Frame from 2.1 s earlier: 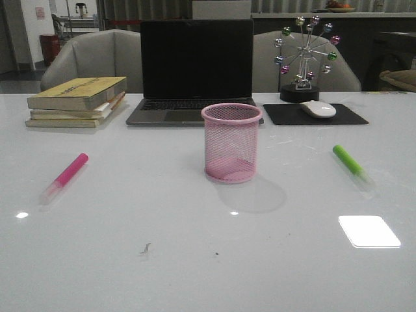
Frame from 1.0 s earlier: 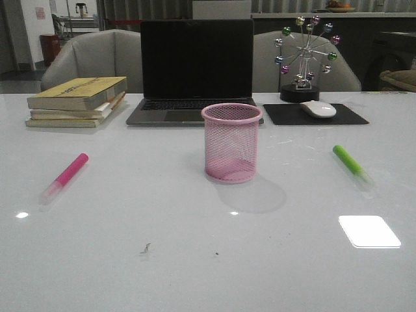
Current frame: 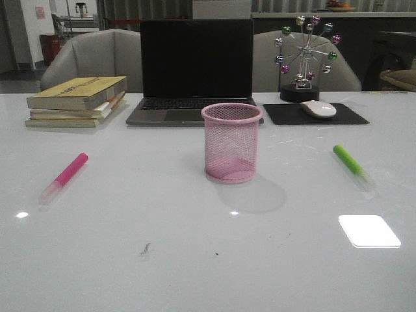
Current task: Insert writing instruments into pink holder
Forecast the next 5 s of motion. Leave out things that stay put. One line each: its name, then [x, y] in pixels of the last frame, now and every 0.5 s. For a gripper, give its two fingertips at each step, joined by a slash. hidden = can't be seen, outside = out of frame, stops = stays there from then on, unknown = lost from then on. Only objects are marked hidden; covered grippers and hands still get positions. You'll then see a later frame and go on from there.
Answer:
green highlighter pen: [353, 166] [353, 166] [353, 166] [353, 166] [353, 166] [353, 166] [353, 166] [353, 166] [354, 162] [317, 104] [281, 46]
robot's right gripper: outside outside outside outside outside [388, 92]/outside [346, 111]/[376, 113] [329, 151]/[356, 153] [332, 155]/[349, 157] [328, 146]/[344, 147] [293, 22]/[308, 24]

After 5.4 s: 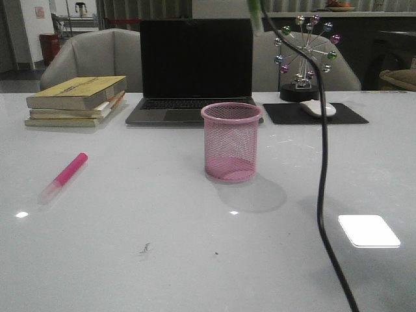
green highlighter pen: [253, 1] [222, 44] [231, 94] [231, 117] [229, 130] stops
robot's left gripper: outside outside outside outside outside outside outside outside [17, 19]/[48, 20] [61, 135]/[86, 135] [65, 161]/[90, 161]
robot's right gripper: outside [207, 3]/[222, 5] [217, 56]/[233, 57] [216, 69]/[235, 69] outside outside outside outside outside outside outside

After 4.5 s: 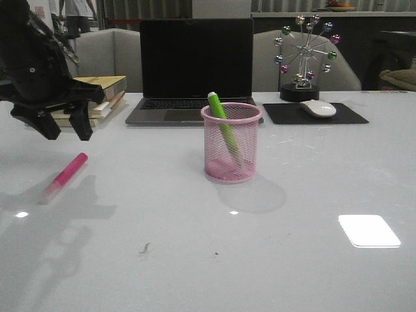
green highlighter pen: [228, 133] [228, 133] [228, 133] [228, 133] [228, 133] [228, 133] [228, 133] [228, 133] [217, 127] [223, 131] [224, 132]
pink highlighter pen: [64, 177] [64, 177] [59, 177] [62, 176] [91, 152] [159, 48] [228, 38] [227, 80] [231, 128] [236, 131] [237, 131]
robot's left gripper: [61, 135]/[86, 135] [65, 161]/[90, 161] [70, 164]/[92, 164] [84, 162]/[95, 162] [107, 130]/[117, 129] [167, 19]/[178, 16] outside [231, 38]/[244, 36] [222, 47]/[254, 40] outside outside

